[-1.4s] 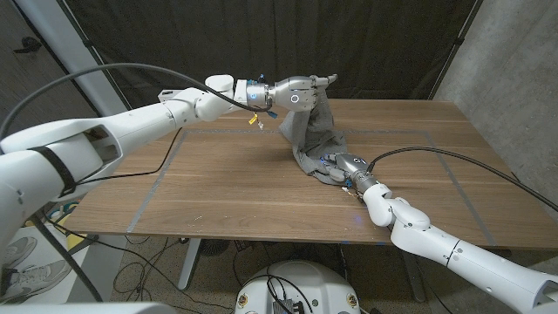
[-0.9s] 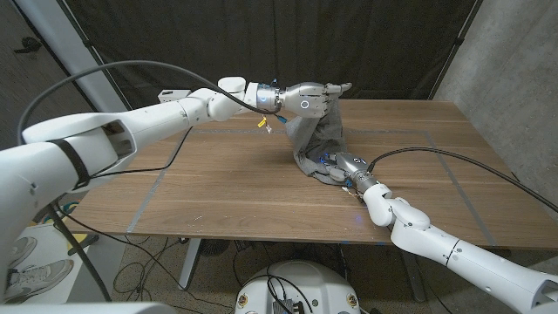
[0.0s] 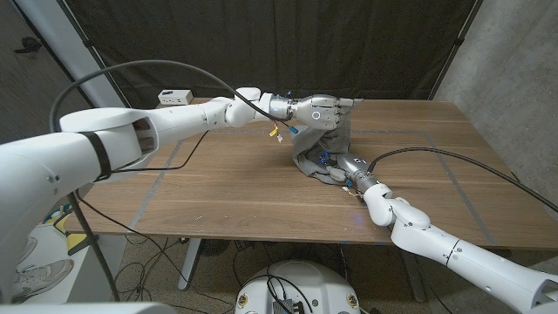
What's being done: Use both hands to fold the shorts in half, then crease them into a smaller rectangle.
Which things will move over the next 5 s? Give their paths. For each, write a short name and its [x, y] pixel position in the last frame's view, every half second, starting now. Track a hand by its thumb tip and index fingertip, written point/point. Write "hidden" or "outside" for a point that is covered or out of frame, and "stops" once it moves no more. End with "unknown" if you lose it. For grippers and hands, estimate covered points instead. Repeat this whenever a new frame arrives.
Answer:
grey shorts: [323, 147] [326, 150] [328, 155] [328, 158] stops
left robot hand: [347, 106]/[363, 99] [351, 113]/[366, 106] [350, 119]/[368, 111] [340, 120]/[359, 101] [330, 122]/[348, 98] [326, 124]/[341, 100] [324, 126]/[339, 102] [324, 126]/[338, 103] [321, 126]/[332, 100] [316, 124]/[317, 93] [308, 119]/[302, 87]
right robot hand: [324, 166]/[321, 158] [324, 167]/[321, 158] [326, 169]/[323, 160] [325, 170]/[321, 160] [323, 173]/[321, 162] [324, 175]/[326, 162] [333, 177]/[339, 162] [352, 180]/[361, 165] [367, 173]/[376, 161] [371, 157]/[378, 146] [365, 142]/[370, 131]

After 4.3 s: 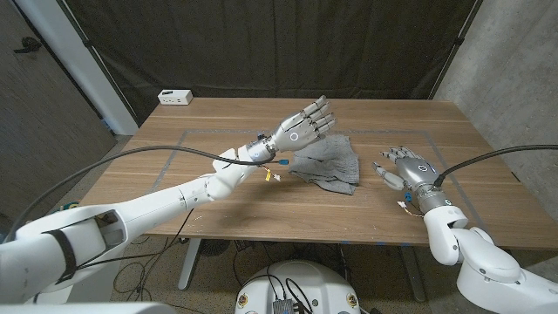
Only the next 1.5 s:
left robot hand: [318, 125]/[324, 96] [312, 123]/[307, 89] [300, 112]/[299, 86] [285, 101]/[279, 79]
right robot hand: [373, 163]/[381, 153] [367, 147]/[372, 137] [363, 136]/[366, 124] [361, 124]/[363, 115]

